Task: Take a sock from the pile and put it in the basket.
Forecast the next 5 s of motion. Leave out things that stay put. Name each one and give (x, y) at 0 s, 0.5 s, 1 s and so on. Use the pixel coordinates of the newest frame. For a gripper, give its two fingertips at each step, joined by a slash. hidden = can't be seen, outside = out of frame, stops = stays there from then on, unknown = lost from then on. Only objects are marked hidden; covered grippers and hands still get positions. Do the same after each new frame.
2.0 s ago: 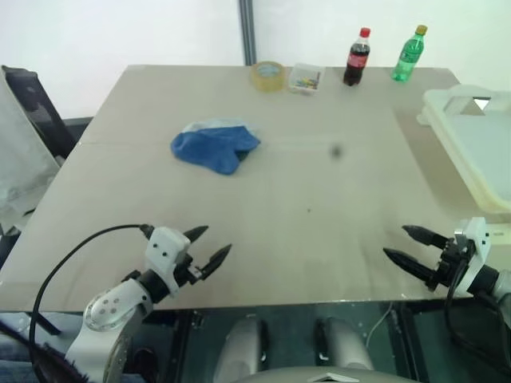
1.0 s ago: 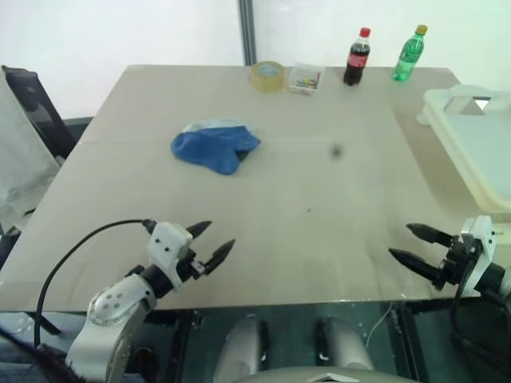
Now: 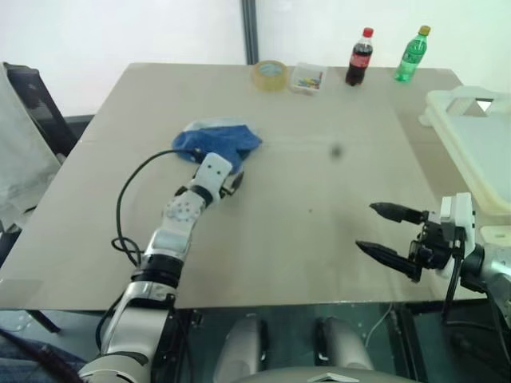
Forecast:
blue sock: (206, 152) (206, 152) (228, 163) (271, 186) (289, 198) (302, 212) (308, 220) (310, 224) (311, 219) (312, 222) (313, 224)
left gripper: (217, 162)/(244, 171) (223, 162)/(234, 166) (251, 173)/(255, 175) (294, 193)/(302, 196) (299, 192)/(315, 197) (290, 176)/(303, 185) (282, 176)/(296, 184) (282, 181)/(295, 190) (280, 194)/(294, 207) (276, 210)/(291, 223) (267, 181)/(283, 192)
right gripper: (370, 205)/(355, 242) (370, 206)/(355, 243) (371, 207)/(356, 243) (371, 206)/(354, 239) (365, 205)/(346, 234) (356, 208)/(334, 229) (347, 234)/(328, 248) (337, 244)/(331, 248) (344, 225)/(341, 228) (346, 217)/(345, 221) (355, 199)/(350, 222)

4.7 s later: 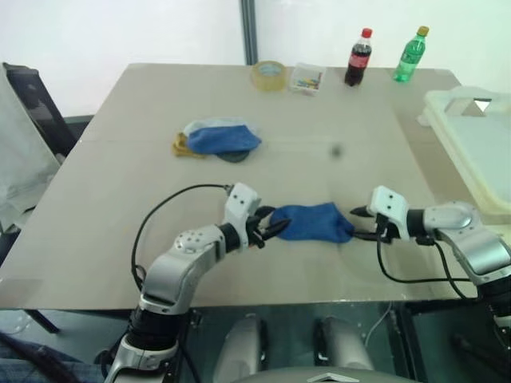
blue sock: (224, 140) (224, 140) (224, 140) (224, 140) (224, 140) (225, 140) (279, 159) (306, 173) stops
left gripper: (276, 207)/(291, 219) (260, 164)/(277, 174) (248, 140)/(267, 148) (244, 144)/(261, 149) (244, 145)/(258, 150) (250, 145)/(255, 147) (308, 159)/(312, 162) (329, 174)/(346, 184) (292, 164)/(309, 172) (265, 157)/(281, 163) (273, 163)/(282, 168)
right gripper: (350, 211)/(350, 234) (358, 190)/(350, 215) (364, 175)/(351, 201) (367, 171)/(352, 196) (367, 170)/(351, 194) (368, 170)/(352, 193) (370, 169)/(352, 193) (380, 175)/(361, 196) (357, 181)/(347, 191) (339, 186)/(336, 188) (339, 187)/(337, 189)

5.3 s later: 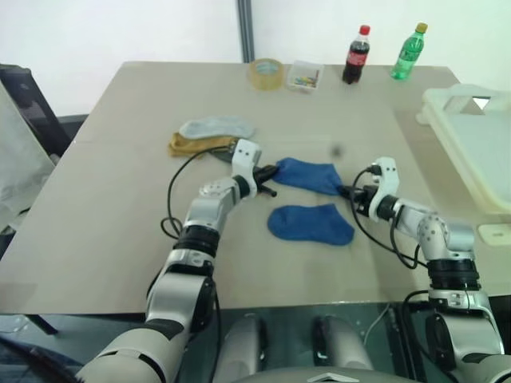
blue sock: (308, 176) (306, 174) (309, 210) (312, 217) (312, 219) (311, 221) stops
left gripper: (275, 167)/(279, 169) (261, 171)/(263, 173) (271, 202)/(273, 204) (274, 211)/(276, 214) (271, 214)/(274, 217) (271, 217)/(273, 220) (270, 218)/(279, 223) (268, 218)/(288, 228) (267, 216)/(290, 228) (259, 212)/(280, 226) (270, 199)/(288, 211)
right gripper: (339, 187)/(337, 189) (350, 175)/(348, 178) (350, 206)/(347, 208) (353, 216)/(351, 218) (351, 220)/(349, 222) (363, 203)/(346, 212) (349, 198)/(328, 213) (330, 204)/(311, 225) (328, 202)/(311, 226) (342, 195)/(317, 206) (333, 195)/(307, 203)

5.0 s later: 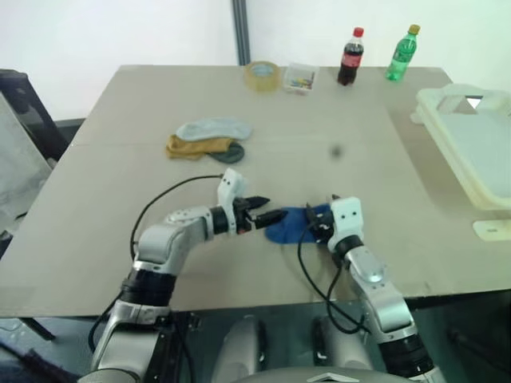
blue sock: (308, 226) (311, 225) (319, 224) (330, 221) (333, 222) (335, 222) (341, 224) (337, 225) (341, 229) (348, 234) (349, 235)
blue sock: (308, 224) (311, 223) (319, 222) (330, 219) (333, 220) (335, 220) (341, 222) (338, 223) (341, 228) (349, 233) (350, 234)
left gripper: (270, 199)/(288, 211) (303, 231)/(309, 227) (313, 217)/(316, 214) (325, 204)/(327, 202) (328, 202)/(331, 200) (330, 203)/(332, 202) (333, 205)/(335, 204) (337, 209)/(339, 207) (349, 215)/(351, 214) (360, 223)/(363, 222) (360, 223)/(363, 222)
right gripper: (333, 195)/(307, 203) (340, 191)/(314, 199) (342, 190)/(316, 199) (345, 190)/(319, 200) (367, 196)/(339, 207) (354, 212)/(329, 227) (366, 211)/(345, 231) (362, 204)/(343, 227) (367, 215)/(348, 237) (385, 229)/(364, 246) (386, 231)/(361, 242)

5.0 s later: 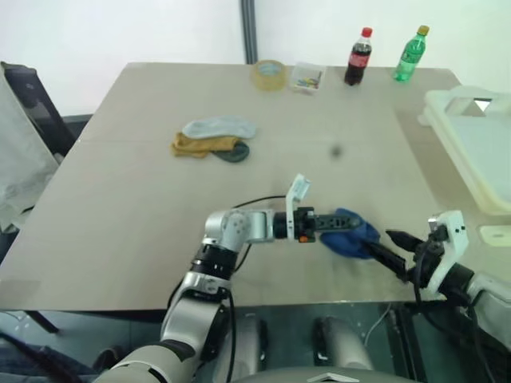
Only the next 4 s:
blue sock: (349, 235) (346, 234) (337, 241) (336, 239) (374, 221) (436, 160) (506, 137) (501, 160) (496, 158)
blue sock: (350, 234) (347, 233) (338, 241) (336, 238) (374, 220) (436, 159) (506, 136) (501, 159) (496, 157)
left gripper: (360, 223)/(363, 222) (359, 223)/(363, 222) (353, 225)/(360, 219) (347, 223)/(354, 217) (325, 202)/(339, 226) (327, 182)/(345, 219) (340, 150)/(363, 189) (338, 152)/(359, 190) (292, 190)/(315, 218)
right gripper: (386, 231)/(361, 242) (367, 230)/(348, 237) (342, 244)/(336, 244) (337, 243)/(334, 240) (377, 226)/(373, 224) (440, 165)/(437, 163) outside outside (417, 199)/(411, 196)

